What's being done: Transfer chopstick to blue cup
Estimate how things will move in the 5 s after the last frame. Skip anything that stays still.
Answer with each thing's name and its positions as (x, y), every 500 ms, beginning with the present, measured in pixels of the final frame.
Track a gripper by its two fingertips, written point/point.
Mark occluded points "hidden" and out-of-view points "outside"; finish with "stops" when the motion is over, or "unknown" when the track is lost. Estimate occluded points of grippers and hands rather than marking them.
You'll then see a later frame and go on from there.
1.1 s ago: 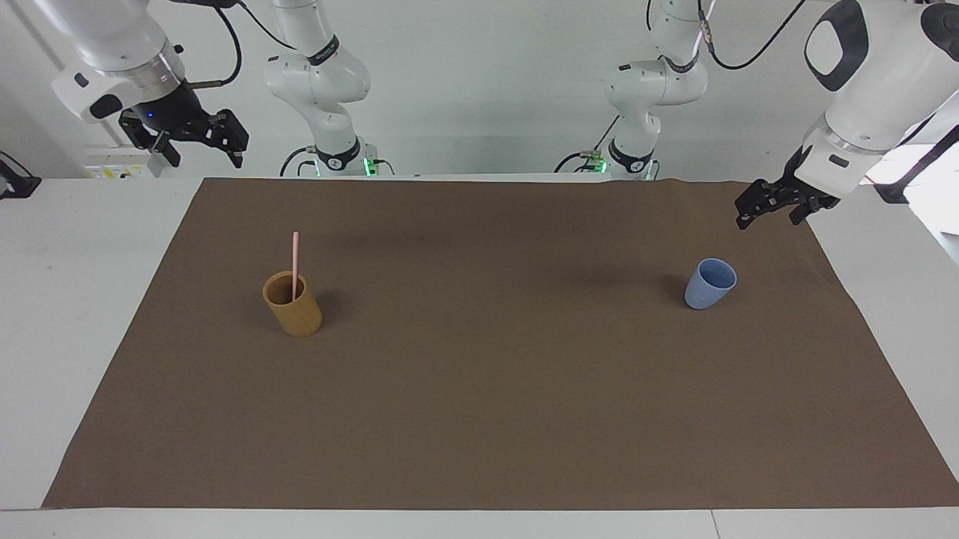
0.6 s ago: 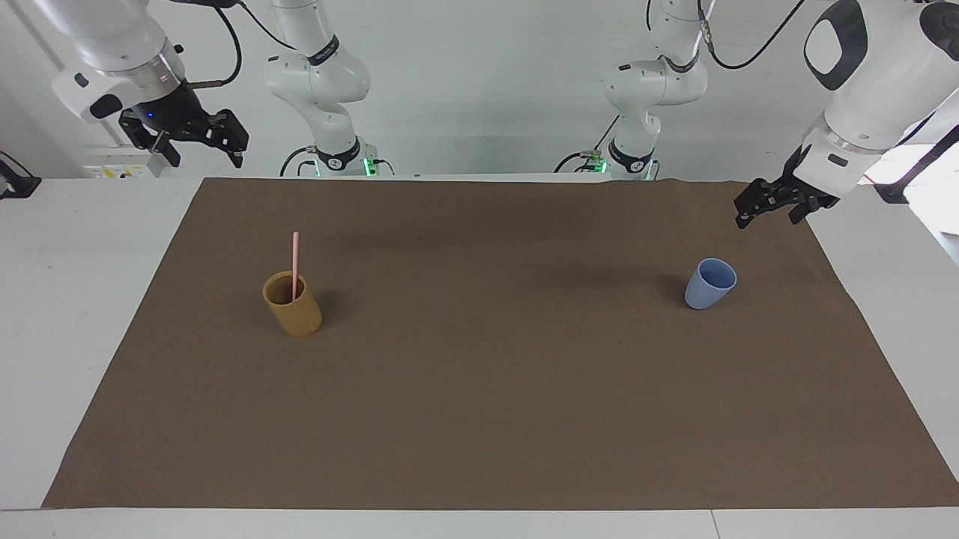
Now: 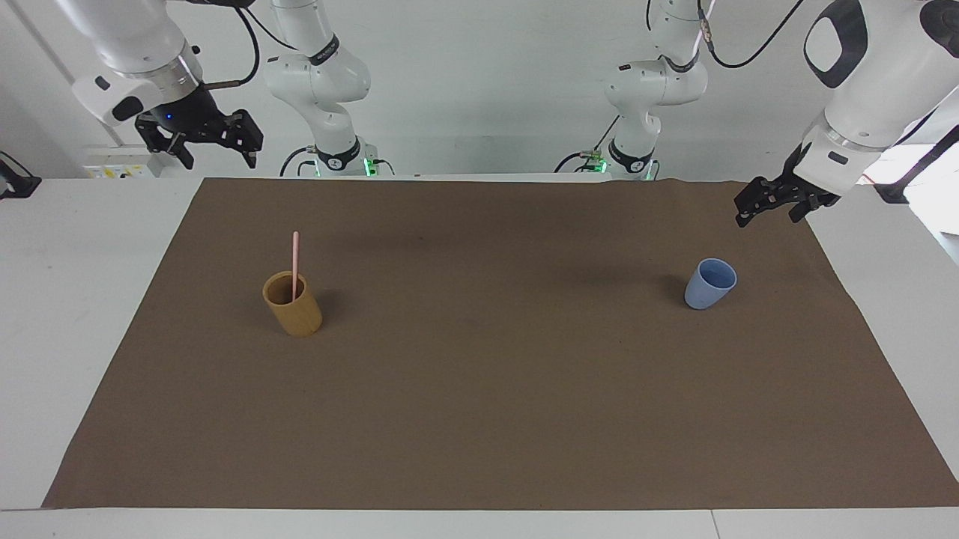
pink chopstick: (295, 280) (295, 280) (295, 280) (295, 280) (295, 280) (284, 257) (269, 226) (269, 191) (276, 186) (281, 184) (285, 184)
blue cup: (710, 283) (710, 283) (710, 283) (710, 283) (710, 283) (708, 281) (704, 277) (654, 271) (610, 269) (547, 274) (525, 280)
robot's left gripper: (744, 222)/(793, 218) (742, 223)/(791, 219) (729, 260)/(771, 255) (717, 267)/(755, 263) (718, 266)/(755, 263) (725, 268)/(735, 267) (724, 266)/(726, 266) (672, 260)/(675, 260) (628, 257)/(630, 256) (558, 264)/(560, 263) (539, 268)/(541, 268)
robot's right gripper: (193, 165)/(251, 164) (235, 221)/(285, 220) (267, 260)/(306, 262) (285, 252)/(314, 256) (290, 252)/(310, 254) (298, 251)/(302, 252) (269, 194)/(273, 194) (266, 142)/(270, 142) (275, 144)/(279, 145) (281, 143)/(285, 144) (284, 143)/(288, 144)

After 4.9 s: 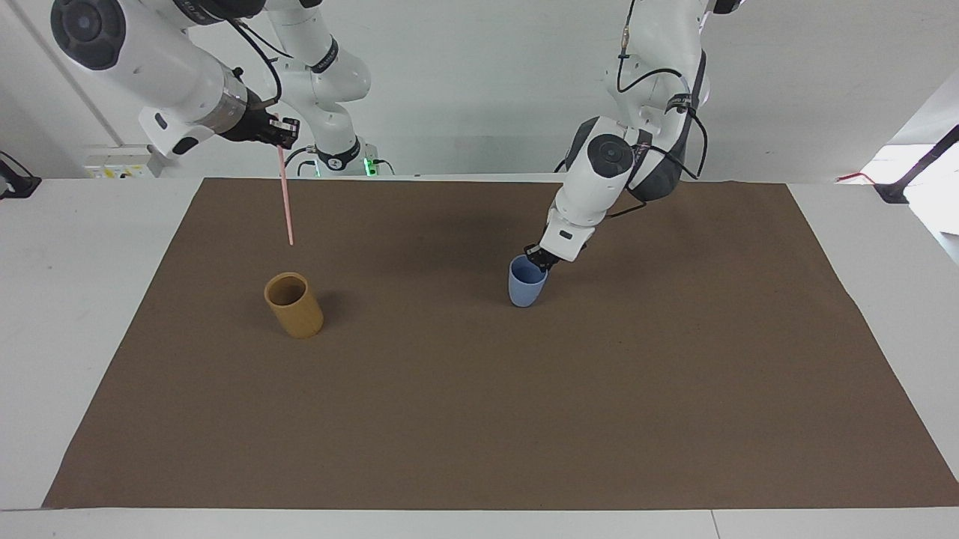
pink chopstick: (285, 184) (285, 184) (285, 184) (296, 181) (465, 186) (546, 198) (541, 216) (533, 235) (535, 258) stops
robot's left gripper: (542, 269)/(544, 269) (529, 272)/(543, 269) (525, 272)/(562, 262) (607, 258)/(648, 246) (728, 208)/(775, 199) (772, 203)/(820, 196) (790, 225)/(838, 217) (789, 227)/(840, 222) (780, 223)/(831, 219) (767, 235)/(817, 232) (765, 234)/(815, 231)
robot's right gripper: (284, 143)/(288, 144) (284, 143)/(289, 144) (285, 143)/(289, 144) (301, 143)/(305, 144) (481, 153)/(484, 154) (568, 167)/(571, 170) (557, 189)/(559, 192) (552, 204)/(554, 206) (540, 202)/(555, 219) (376, 215)/(416, 231) (191, 170)/(247, 180)

